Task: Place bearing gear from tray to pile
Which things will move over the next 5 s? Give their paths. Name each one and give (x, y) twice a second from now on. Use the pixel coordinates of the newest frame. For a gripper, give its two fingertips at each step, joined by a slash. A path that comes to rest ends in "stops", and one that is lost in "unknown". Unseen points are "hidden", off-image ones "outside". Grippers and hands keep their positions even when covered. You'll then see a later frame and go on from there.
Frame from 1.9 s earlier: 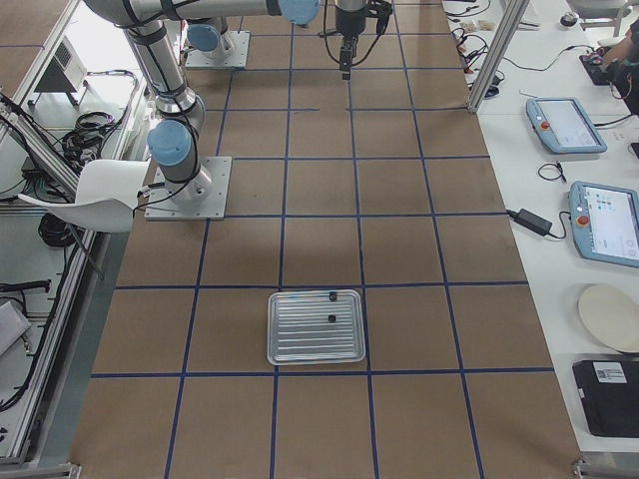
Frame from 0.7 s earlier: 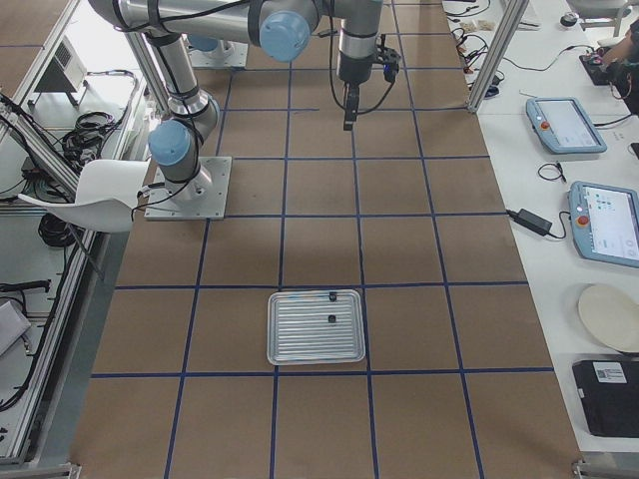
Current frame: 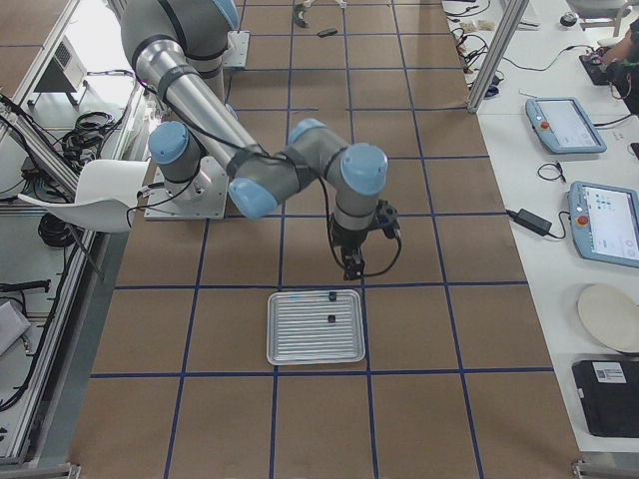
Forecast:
small black bearing gear: (332, 318) hidden hidden hidden hidden (336, 297) (340, 254) (346, 175) (350, 137) (351, 124) (353, 110)
robot's right gripper: (338, 253)/(349, 284) (339, 297)/(349, 327) (334, 303)/(342, 329) (326, 310)/(333, 333) (326, 317)/(328, 326) (329, 312)/(330, 319) (334, 240)/(335, 247) (343, 163)/(343, 168) (353, 123)/(352, 127) (351, 100)/(348, 104) (353, 99)/(348, 103)

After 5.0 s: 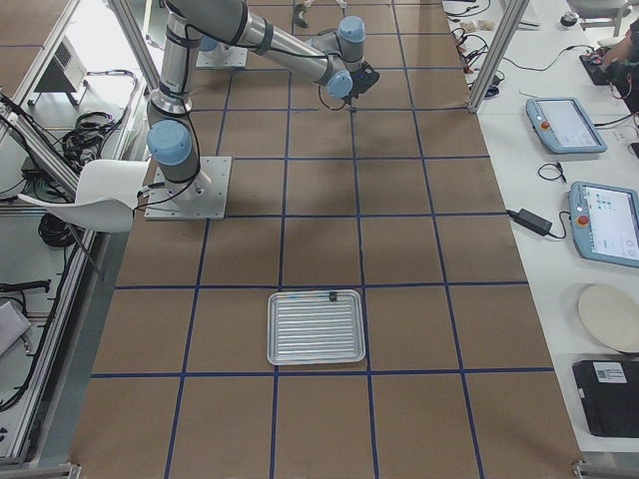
small black bearing gear: (353, 109) (353, 109) hidden hidden (353, 109) (353, 109) (353, 109) (356, 107) (355, 84) (350, 50) (344, 20)
robot's left gripper: outside outside (346, 10)/(347, 22) (353, 58)/(353, 70) (353, 85)/(354, 100) (351, 99)/(352, 113) (350, 107)/(350, 116) (353, 107)/(353, 111) (363, 75)/(363, 79) (357, 40)/(357, 44) (343, 21)/(343, 24)
robot's right gripper: (354, 99)/(348, 104) (362, 107)/(350, 121) (357, 135)/(353, 154) (343, 182)/(354, 206) (323, 234)/(346, 254) (313, 286)/(338, 299) (312, 296)/(337, 302) (318, 300)/(343, 302) stops

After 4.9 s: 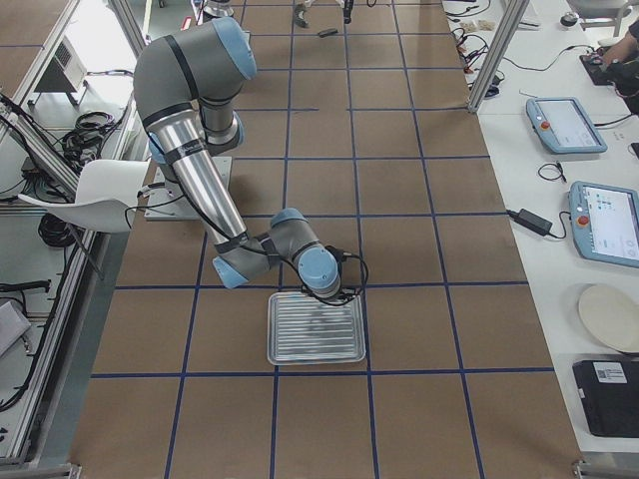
small black bearing gear: (346, 22) (335, 14) (332, 16) (330, 19) (329, 22) (329, 22) (329, 22) hidden hidden hidden hidden
small black bearing gear: hidden hidden hidden hidden (341, 227) (347, 172) (352, 118) (351, 114) (350, 111) stops
robot's left gripper: (346, 23)/(346, 27) (333, 14)/(332, 17) (326, 21)/(325, 24) (329, 12)/(328, 21) (332, 4)/(331, 15) (333, 5)/(333, 17) (333, 7)/(334, 19) (333, 7)/(334, 18) (333, 8)/(335, 19) (341, 22)/(342, 34) (341, 58)/(341, 71)
robot's right gripper: (322, 298)/(343, 300) (327, 299)/(338, 300) (331, 298)/(338, 299) (334, 268)/(341, 270) (336, 204)/(342, 208) (344, 146)/(348, 151) (350, 109)/(352, 113) (349, 99)/(349, 104) (350, 94)/(352, 109) (364, 84)/(369, 102) (359, 64)/(363, 82)

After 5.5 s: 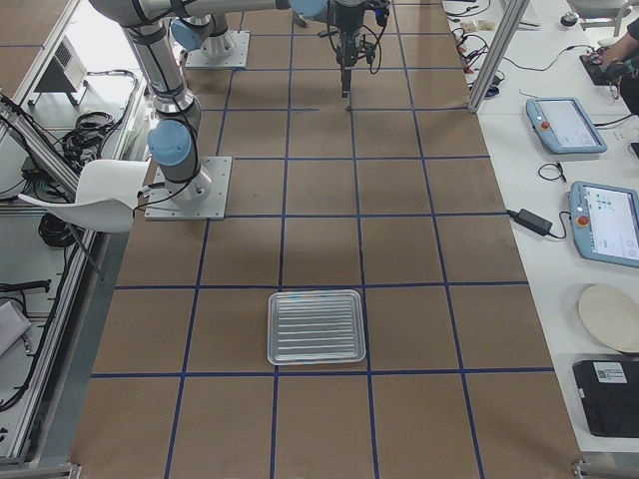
robot's left gripper: (342, 83)/(343, 97) (341, 97)/(343, 111) (349, 101)/(352, 115) (347, 102)/(349, 115) (346, 106)/(347, 112) (351, 93)/(352, 97) (357, 35)/(357, 38) (344, 2)/(344, 5) (339, 5)/(337, 8) (337, 15)/(335, 17) (334, 17)/(332, 20)

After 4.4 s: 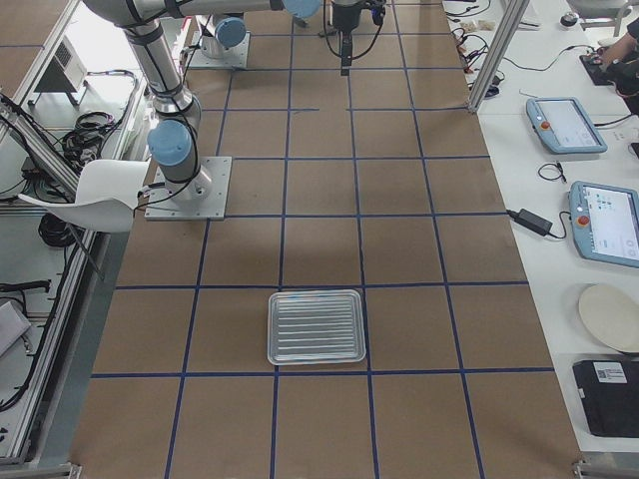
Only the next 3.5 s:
robot's left gripper: (337, 13)/(336, 16) (335, 17)/(334, 19) (332, 17)/(330, 20) (332, 13)/(330, 18) (343, 7)/(340, 16) outside/(347, 3) outside outside

